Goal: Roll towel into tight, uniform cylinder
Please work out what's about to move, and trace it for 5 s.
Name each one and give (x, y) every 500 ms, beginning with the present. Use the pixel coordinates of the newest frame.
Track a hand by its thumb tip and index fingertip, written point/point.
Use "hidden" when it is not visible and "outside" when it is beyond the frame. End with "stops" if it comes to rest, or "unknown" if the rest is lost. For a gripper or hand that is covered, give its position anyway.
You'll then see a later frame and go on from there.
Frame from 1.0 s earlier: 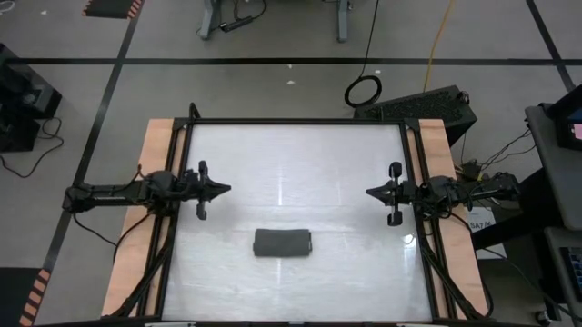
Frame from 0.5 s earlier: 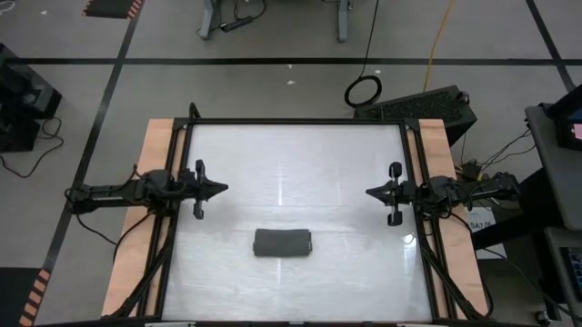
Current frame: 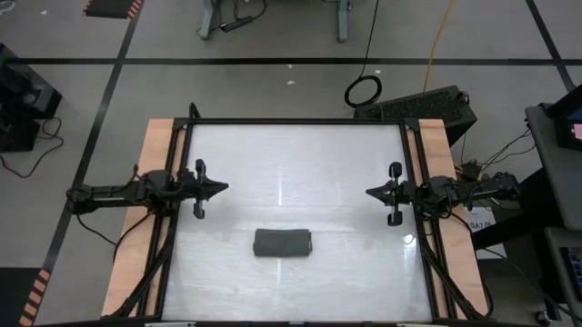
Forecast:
human hand: outside outside outside outside outside outside outside outside (554, 298)/(558, 300) (567, 294)/(558, 300) (568, 294)/(559, 300)

